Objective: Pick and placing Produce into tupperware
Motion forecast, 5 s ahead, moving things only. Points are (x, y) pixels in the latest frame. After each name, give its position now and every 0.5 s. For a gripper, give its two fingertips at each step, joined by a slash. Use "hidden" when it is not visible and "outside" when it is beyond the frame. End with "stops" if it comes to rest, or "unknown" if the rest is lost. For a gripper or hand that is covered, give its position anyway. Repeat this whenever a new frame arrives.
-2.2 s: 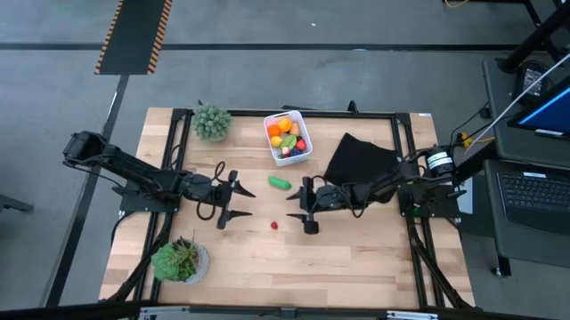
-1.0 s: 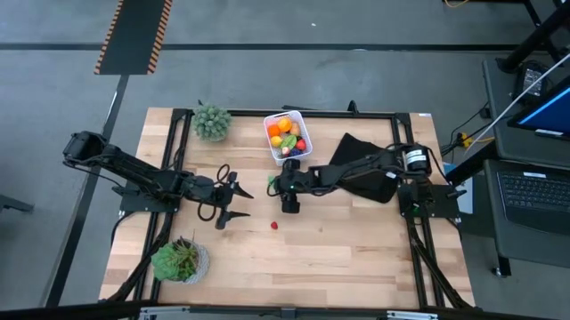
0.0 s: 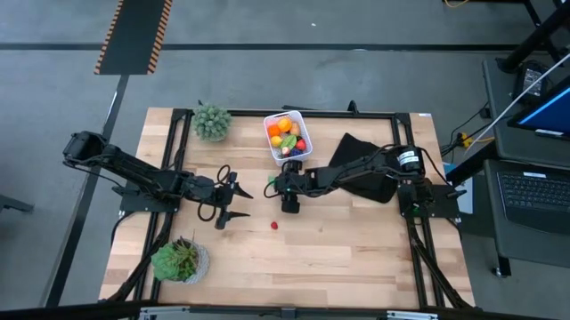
green toy cucumber: (280, 183) (279, 183) (277, 180) (278, 170) (295, 163) (294, 152) (294, 141) (294, 132) (293, 135) (294, 144) (292, 145)
robot's right gripper: (280, 191)/(282, 178) (281, 188)/(282, 182) (280, 185)/(281, 179) (279, 174)/(281, 167) (297, 172)/(298, 165) (302, 155)/(305, 149) (301, 139)/(304, 134) (294, 136)/(298, 131) (293, 140)/(297, 135) (298, 149)/(302, 144) (293, 152)/(298, 145)

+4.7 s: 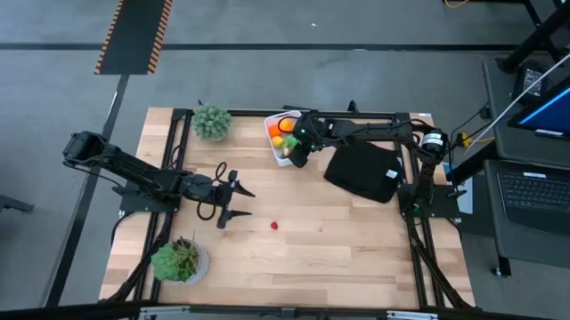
robot's left gripper: (256, 197)/(252, 214) (256, 197)/(252, 214) (256, 197)/(252, 214) (255, 200)/(252, 216) (255, 201)/(252, 217) (270, 212)/(266, 228) (274, 216)/(270, 231) (274, 217)/(270, 232) (273, 217)/(269, 231) (276, 219)/(272, 232) (276, 221)/(274, 230)
robot's right gripper: (296, 149)/(300, 144) (293, 152)/(298, 144) (285, 143)/(290, 134) (287, 155)/(291, 144) (300, 185)/(302, 173) (303, 195)/(304, 182) (305, 204)/(305, 192) stops

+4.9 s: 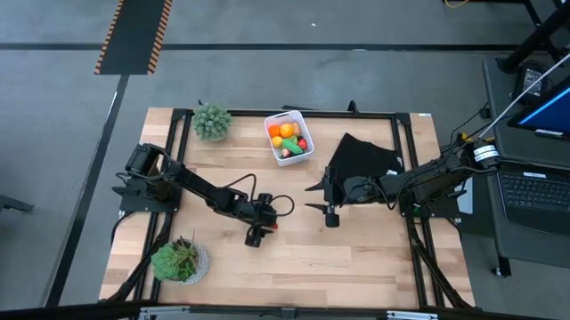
small red strawberry: (274, 226) (274, 226) (275, 223) (271, 202) (264, 185) (263, 168) (266, 150) (279, 133) (278, 123) (279, 122) hidden
robot's left gripper: (276, 220)/(273, 231) (276, 223)/(275, 227) (276, 222)/(275, 227) (274, 201)/(273, 206) (266, 181)/(266, 186) (263, 169)/(263, 173) (264, 150)/(265, 154) (281, 130)/(283, 134) (278, 121)/(280, 124) (277, 120)/(279, 124) (278, 130)/(280, 134)
robot's right gripper: (305, 204)/(305, 192) (305, 204)/(305, 192) (305, 204)/(305, 192) (305, 204)/(305, 191) (304, 203)/(303, 190) (300, 183)/(302, 170) (301, 170)/(305, 158) stops

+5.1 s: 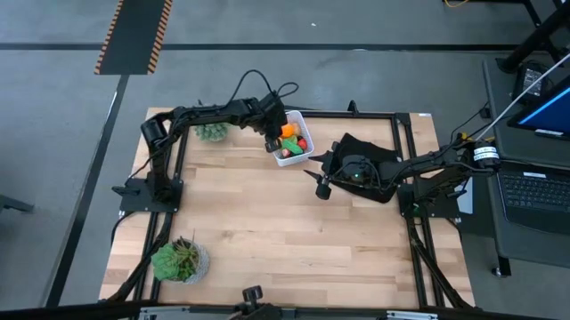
robot's left gripper: (278, 131)/(280, 135) (277, 129)/(279, 136) (283, 135)/(283, 142) (243, 139)/(244, 146) (227, 154)/(227, 158) (230, 162)/(230, 165) stops
robot's right gripper: (304, 170)/(308, 159) (304, 170)/(308, 159) (307, 170)/(311, 159) (306, 172)/(310, 160) (306, 172)/(310, 161) (304, 180)/(306, 169) (329, 164)/(331, 151) (357, 171)/(359, 158) (354, 177)/(355, 165) (355, 176)/(357, 164) (358, 182)/(358, 169)

